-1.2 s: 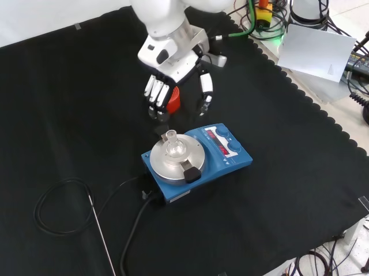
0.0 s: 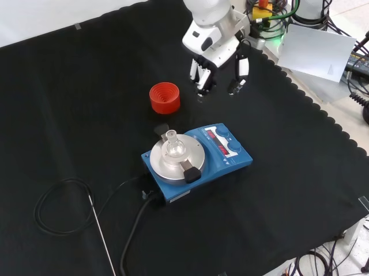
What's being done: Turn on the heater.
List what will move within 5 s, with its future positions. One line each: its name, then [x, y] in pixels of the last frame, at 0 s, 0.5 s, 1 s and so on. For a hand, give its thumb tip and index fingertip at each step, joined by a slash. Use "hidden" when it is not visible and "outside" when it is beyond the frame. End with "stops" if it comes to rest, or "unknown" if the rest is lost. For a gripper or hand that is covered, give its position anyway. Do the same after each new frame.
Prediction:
white five-fingered robot hand: [231, 93]/[201, 100] [239, 95]/[207, 107] [251, 102]/[221, 120] [261, 109]/[234, 133] [260, 110]/[234, 135] [260, 110]/[235, 136] [259, 112]/[234, 138] [258, 113]/[233, 140] [257, 115]/[232, 142] [257, 116]/[233, 143] [257, 117]/[233, 145]

